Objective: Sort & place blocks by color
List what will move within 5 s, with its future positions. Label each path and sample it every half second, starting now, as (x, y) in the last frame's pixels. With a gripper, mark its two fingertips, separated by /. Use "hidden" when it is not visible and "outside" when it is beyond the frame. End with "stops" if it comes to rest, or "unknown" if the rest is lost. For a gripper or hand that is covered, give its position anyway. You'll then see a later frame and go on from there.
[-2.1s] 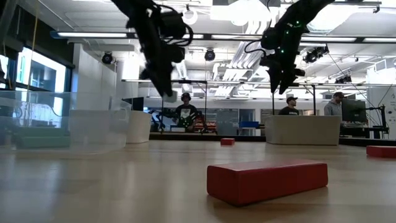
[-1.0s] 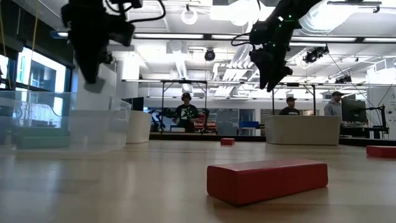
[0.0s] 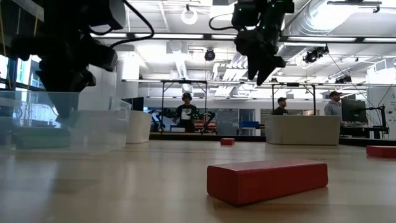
green arch block: (66, 119) (66, 122) (71, 126) (82, 136) (85, 139) stops
long red block: (385, 152) (385, 152) (385, 152) (385, 152) (385, 152) (385, 152) (385, 152) (378, 146) (344, 118) (310, 90) (278, 69)
robot's left gripper: (66, 117)/(66, 117) (63, 121)/(63, 121) (65, 121)/(60, 121) (66, 122)/(58, 121) (66, 122)/(57, 121) (66, 122)/(57, 121) (66, 122)/(58, 121) (66, 122)/(58, 121) (61, 122)/(52, 120) (73, 108)/(67, 103) (139, 58)/(141, 46)
robot's right gripper: (251, 80)/(258, 85) (276, 74)/(281, 79) (310, 64)/(307, 70) (354, 63)/(339, 69) outside/(392, 106) outside outside outside outside (341, 99)/(338, 103) (292, 79)/(292, 82)

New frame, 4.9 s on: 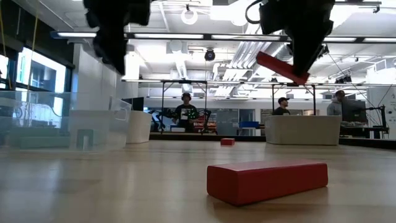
long red block: (283, 68) (259, 72) (233, 54) (224, 49) (212, 62) (207, 73) (205, 76) stops
robot's left gripper: (124, 67)/(125, 56) (172, 47)/(179, 34) (179, 47)/(186, 36) (176, 53)/(184, 42) (176, 53)/(184, 42) (188, 64)/(197, 53) (196, 73)/(205, 62) (197, 72)/(206, 61) (199, 69)/(203, 65) (201, 67)/(202, 65) (201, 66)/(201, 66)
robot's right gripper: (297, 77)/(297, 81) (269, 82)/(269, 84) (240, 66)/(242, 68) (227, 61)/(229, 61) (215, 72)/(217, 73) (212, 88)/(214, 88) (211, 88)/(213, 89) (210, 87)/(212, 88) stops

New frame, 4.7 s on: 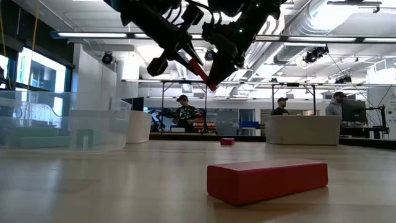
long red block: (203, 75) (201, 77) (199, 80) (184, 90) (152, 87) (114, 98) (104, 106) (101, 114) (98, 121) stops
robot's left gripper: (201, 66)/(201, 66) (201, 67)/(201, 67) (199, 69)/(199, 69) (186, 81)/(186, 81) (154, 80)/(154, 80) (118, 90)/(118, 90) (106, 102)/(106, 102) (103, 110)/(103, 110) (104, 110)/(105, 110) (106, 108)/(109, 108) (127, 88)/(130, 87)
robot's right gripper: (208, 86)/(211, 86) (207, 85)/(210, 86) (208, 86)/(213, 87) (208, 87)/(213, 87) (209, 87)/(214, 88) (208, 87)/(216, 89) (207, 86)/(216, 89) (205, 84)/(216, 91) (236, 90)/(247, 99) (261, 84)/(270, 96) (312, 63)/(313, 84)

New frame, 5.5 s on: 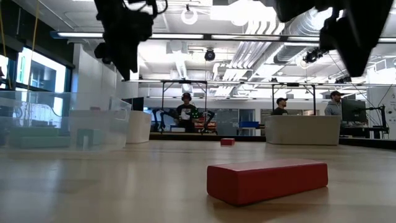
green cube block: hidden hidden hidden hidden hidden hidden (334, 78) (252, 62) (191, 50) (158, 43) (124, 36)
robot's left gripper: (132, 76)/(135, 74) (110, 50)/(114, 44) (81, 31)/(84, 22) (76, 27)/(79, 18) (77, 28)/(80, 19) (77, 28)/(80, 19) (83, 31)/(86, 23) (97, 39)/(100, 33) (117, 32)/(119, 26) (124, 35)/(126, 31) (120, 41)/(123, 38)
robot's right gripper: (372, 48)/(361, 75) outside outside outside outside outside (394, 104)/(375, 111) (238, 67)/(238, 76) (187, 53)/(188, 60) (147, 36)/(151, 44) (113, 22)/(118, 31)

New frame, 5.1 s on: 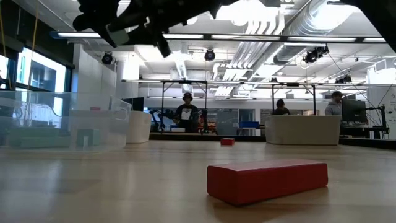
green cube block: (118, 35) (116, 69) (120, 90) (121, 98) (107, 123) (98, 139) stops
robot's left gripper: (119, 43)/(122, 40) (113, 45)/(116, 41) (79, 38)/(82, 33) (40, 12)/(42, 4) outside outside outside outside outside outside outside
robot's right gripper: (111, 30)/(116, 39) (99, 63)/(105, 72) (112, 80)/(118, 88) (109, 96)/(116, 102) (105, 92)/(116, 103) (102, 69)/(114, 84) (119, 25)/(129, 39) (137, 34)/(145, 45) (143, 39)/(150, 49) (145, 41)/(153, 51) (152, 46)/(162, 57)

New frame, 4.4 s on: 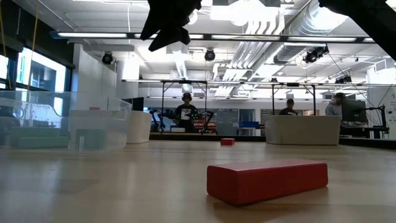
long purple block: hidden hidden hidden hidden hidden hidden hidden (59, 90) (107, 62) (141, 46) (167, 33)
robot's left gripper: outside outside outside outside outside outside outside outside (93, 71)/(93, 71) (133, 54)/(133, 54) (162, 41)/(162, 41)
robot's right gripper: (144, 39)/(151, 50) (152, 47)/(162, 57) (152, 48)/(163, 57) (153, 48)/(163, 58) (153, 49)/(164, 58) (157, 51)/(168, 60) (156, 38)/(167, 50) (169, 4)/(179, 19) outside/(204, 2) outside/(207, 4) outside/(205, 10)

